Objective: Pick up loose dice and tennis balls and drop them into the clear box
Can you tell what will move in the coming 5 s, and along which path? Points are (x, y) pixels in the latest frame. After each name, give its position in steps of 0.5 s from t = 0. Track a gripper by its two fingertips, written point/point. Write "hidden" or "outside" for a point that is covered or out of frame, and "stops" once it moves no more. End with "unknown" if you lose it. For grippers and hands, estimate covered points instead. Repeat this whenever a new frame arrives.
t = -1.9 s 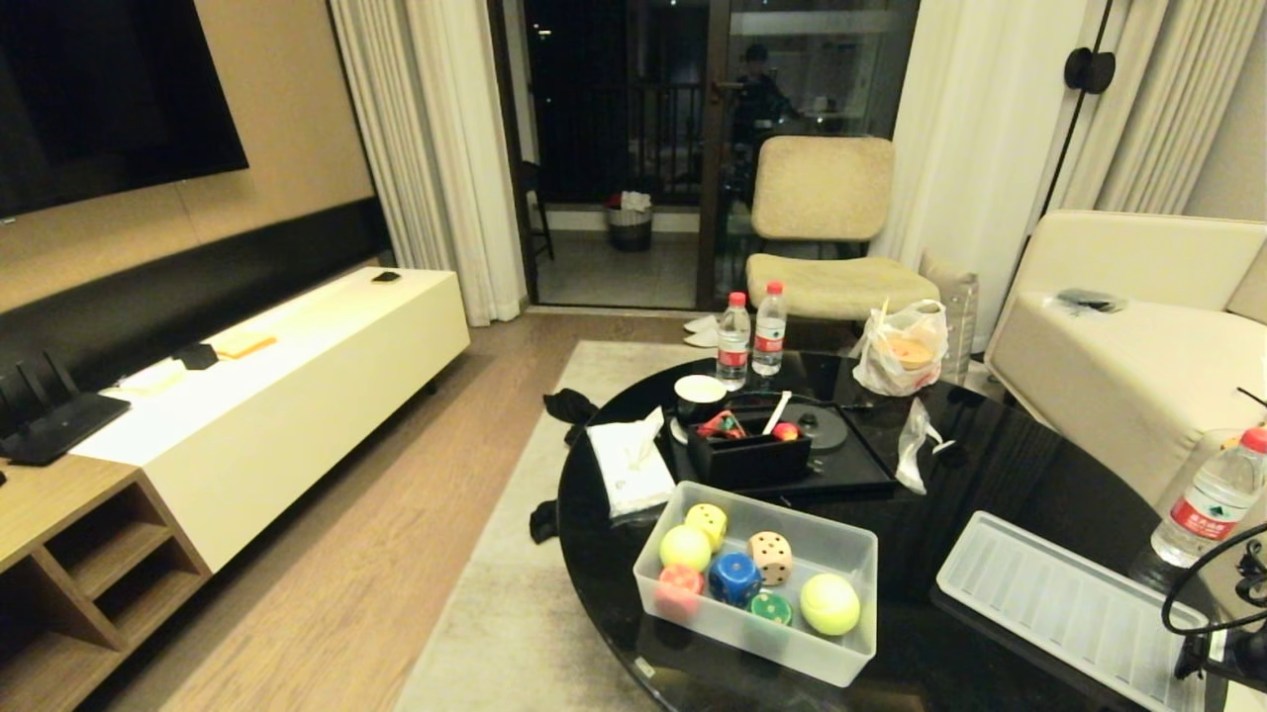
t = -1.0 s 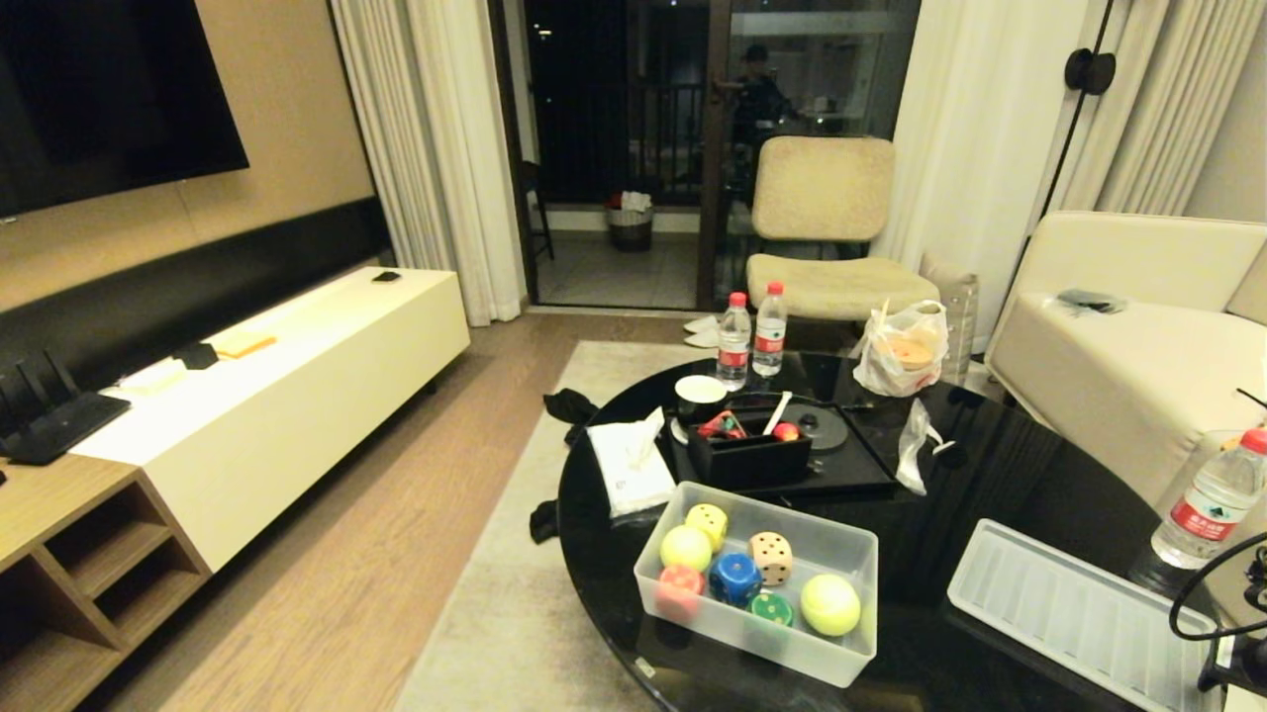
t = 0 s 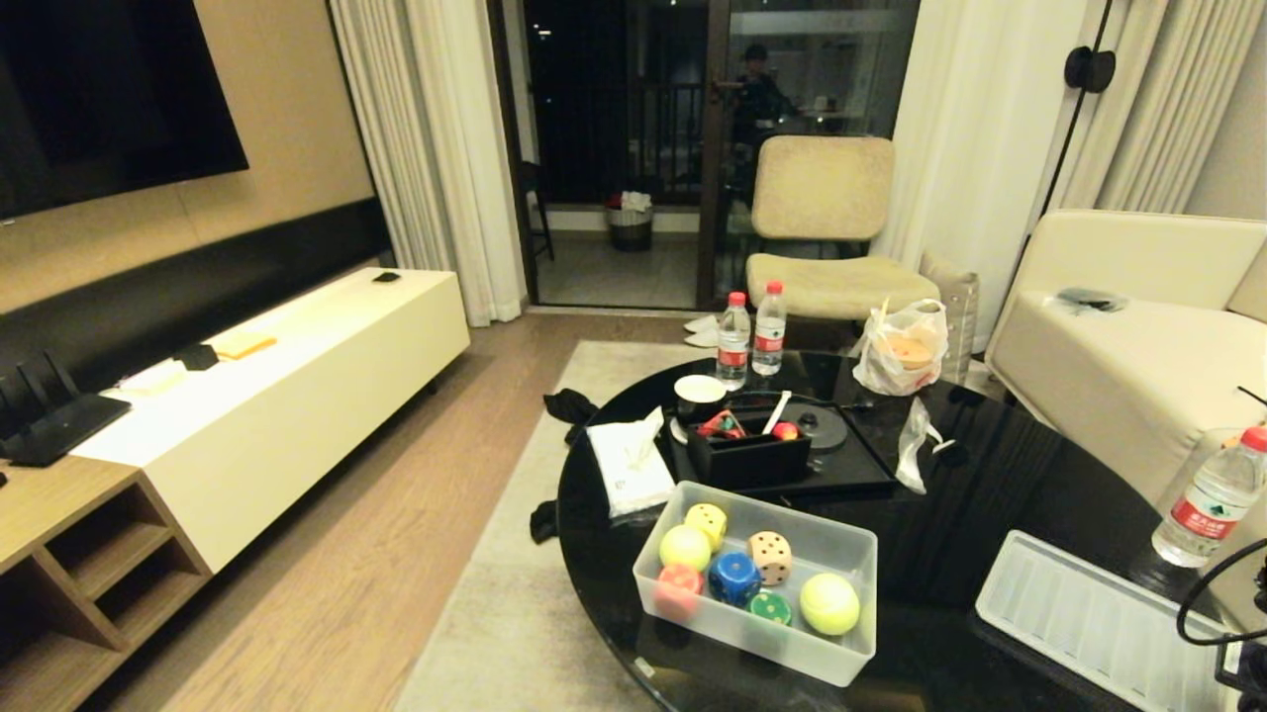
translucent plastic lid: (1121, 629) (1113, 619) (1122, 616) (1148, 616) (1142, 574) (1136, 533) (1120, 493) (1039, 469) (958, 445) (876, 453) (819, 465)
black robot gripper: (1233, 694)/(1241, 706) (1251, 674)/(1257, 688) outside outside outside outside outside outside (1063, 415)/(1071, 427) (987, 420)/(995, 432) (920, 435)/(928, 446)

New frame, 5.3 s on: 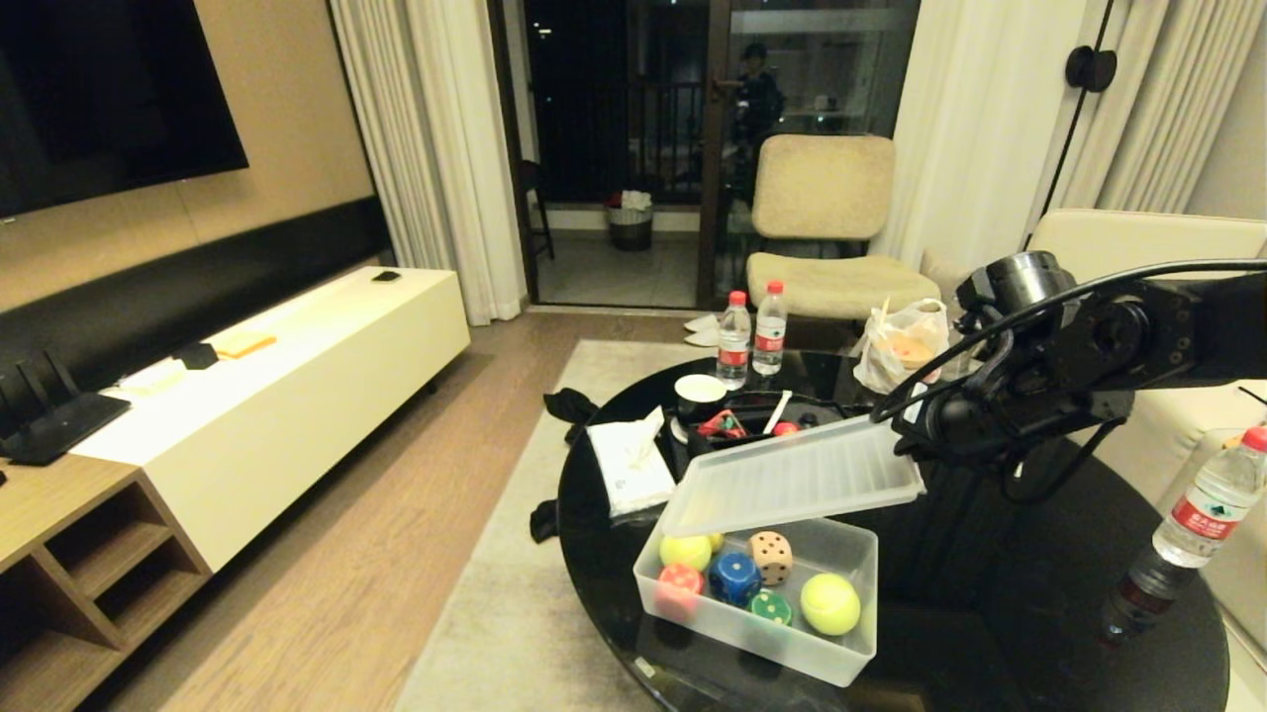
translucent plastic lid: (794, 477) (781, 501) (778, 502) (769, 515) (766, 515) (765, 514) (768, 512) (766, 514) (762, 514) (760, 525) (757, 537)
black robot gripper: (893, 447)/(901, 459) (884, 471)/(891, 483) (881, 479)/(889, 490) (872, 493)/(880, 505) (869, 494)/(877, 506) (869, 494)/(877, 506) (873, 493)/(880, 505) (869, 494)/(877, 506) (863, 498)/(871, 509) (861, 522)/(869, 534) (859, 545)/(867, 556)

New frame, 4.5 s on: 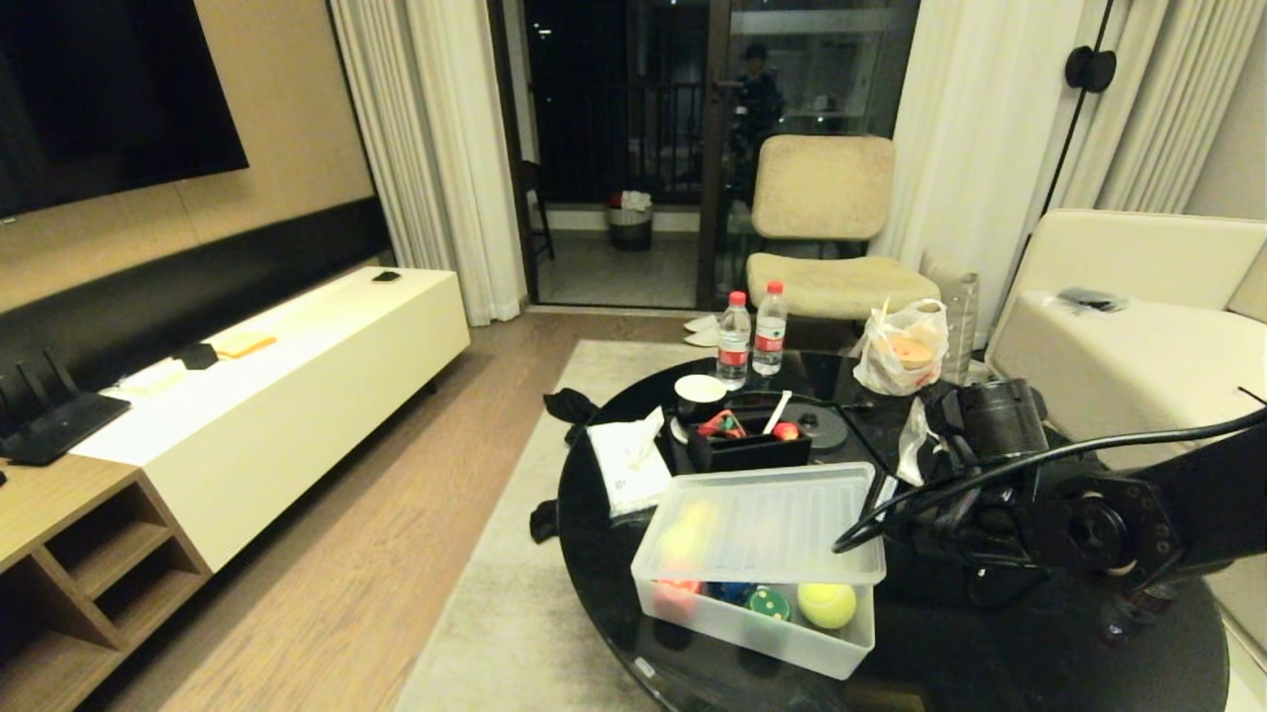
translucent plastic lid: (760, 524) (758, 536) (755, 548) (752, 560) (752, 561) (752, 562) (753, 564) (758, 566) stops
black robot gripper: (861, 520)/(869, 532) (859, 543)/(867, 555) (857, 566)/(865, 578) (855, 588)/(863, 600) (853, 593)/(861, 605) (852, 598)/(860, 610) (854, 599)/(862, 611) (863, 597)/(871, 609) (867, 597)/(875, 609) stops

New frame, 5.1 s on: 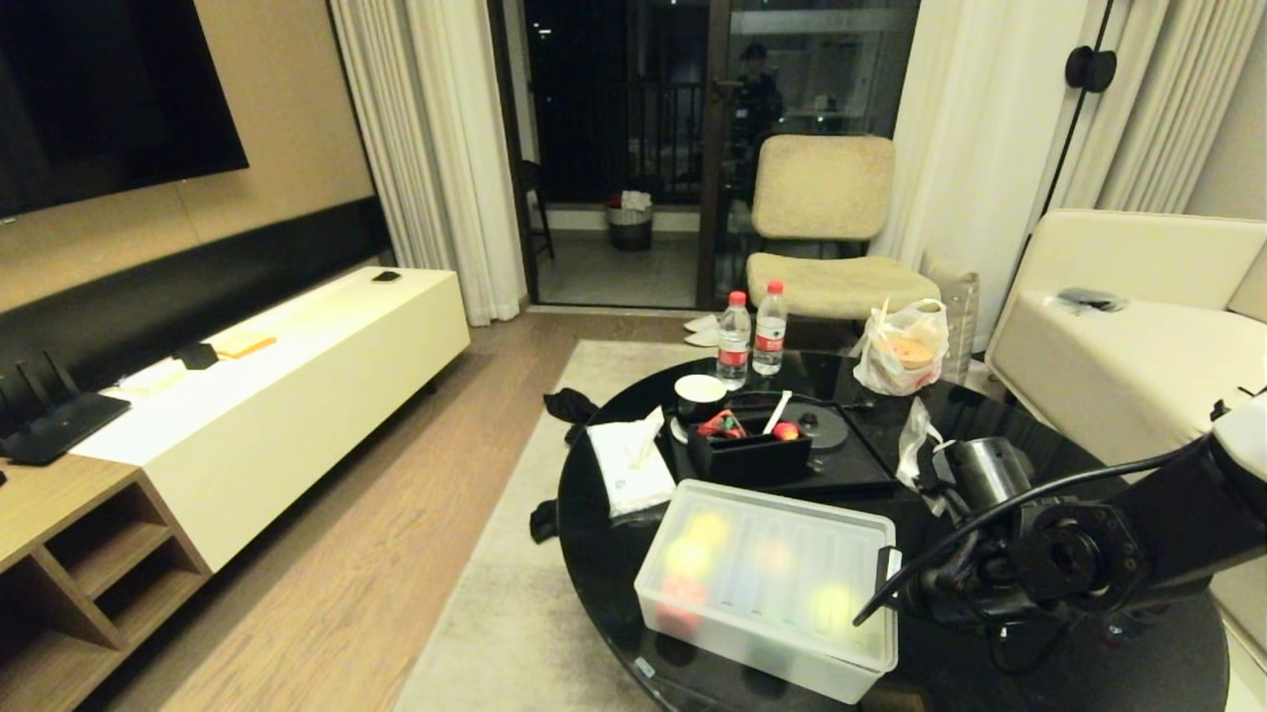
black robot gripper: (873, 589)/(881, 601) (873, 591)/(881, 603) (870, 596)/(878, 608) (869, 597)/(877, 609) (869, 599)/(877, 611) (854, 596)/(892, 613) (855, 568)/(922, 617) (893, 531)/(954, 583) (932, 491)/(983, 542) (918, 450)/(965, 500) (855, 427)/(891, 471)

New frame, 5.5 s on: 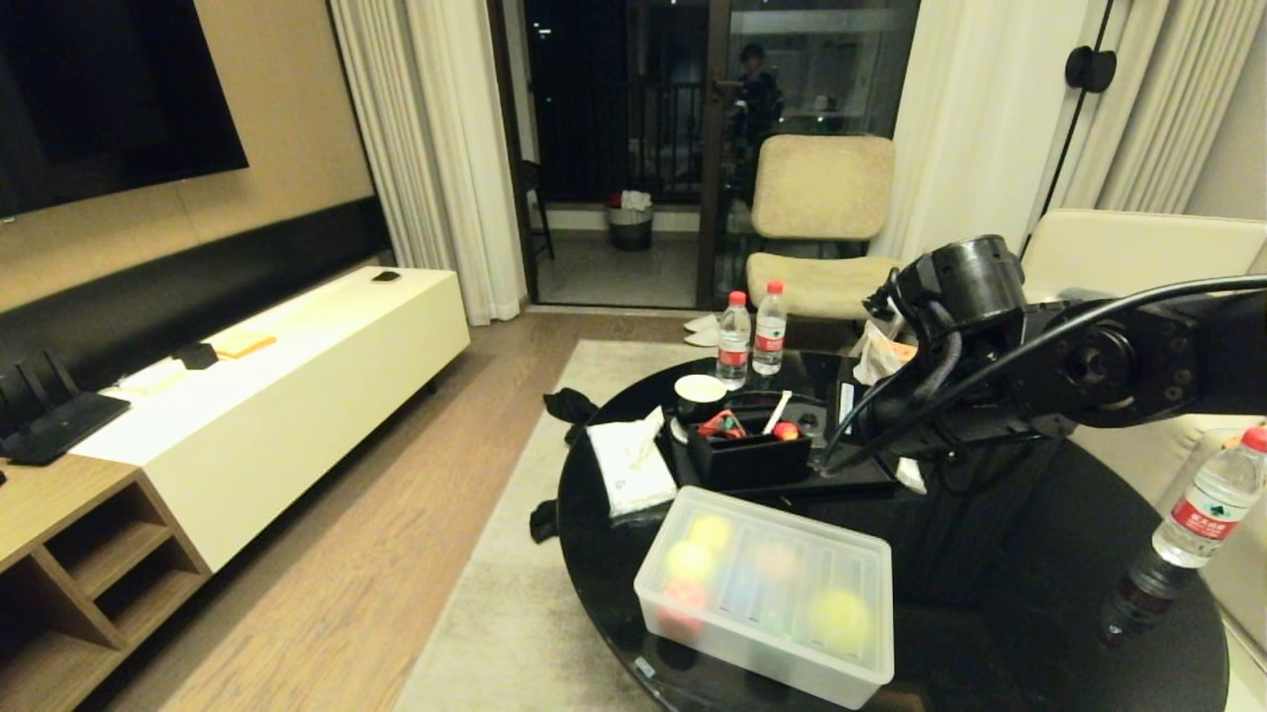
black robot gripper: (820, 437)/(837, 463) (779, 480)/(789, 491) (763, 512)/(773, 521) (752, 541)/(761, 549) (748, 556)/(758, 564) (745, 562)/(755, 570) (747, 562)/(757, 570) (754, 545)/(764, 553) (790, 504)/(800, 512) (885, 450)/(894, 460) (1021, 399)/(1027, 408)

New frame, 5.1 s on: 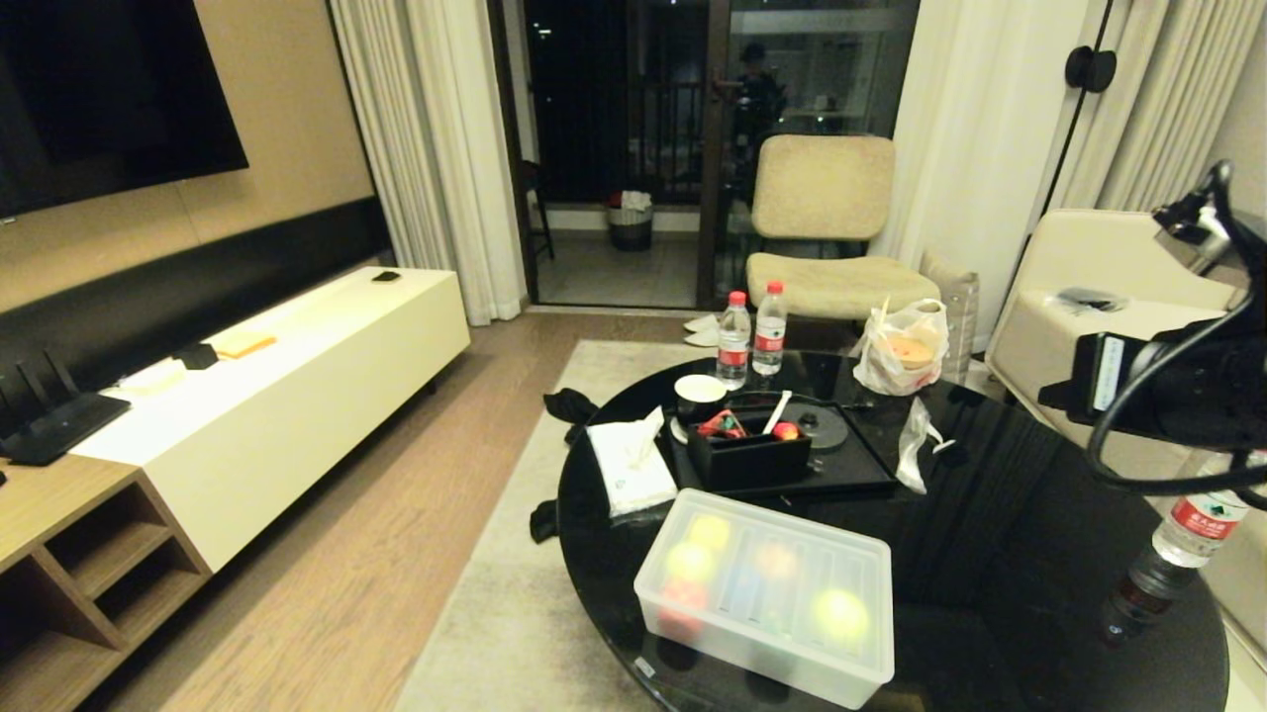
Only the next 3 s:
black robot gripper: (1039, 392)/(1045, 401) (1233, 502)/(1239, 512) outside outside outside outside outside

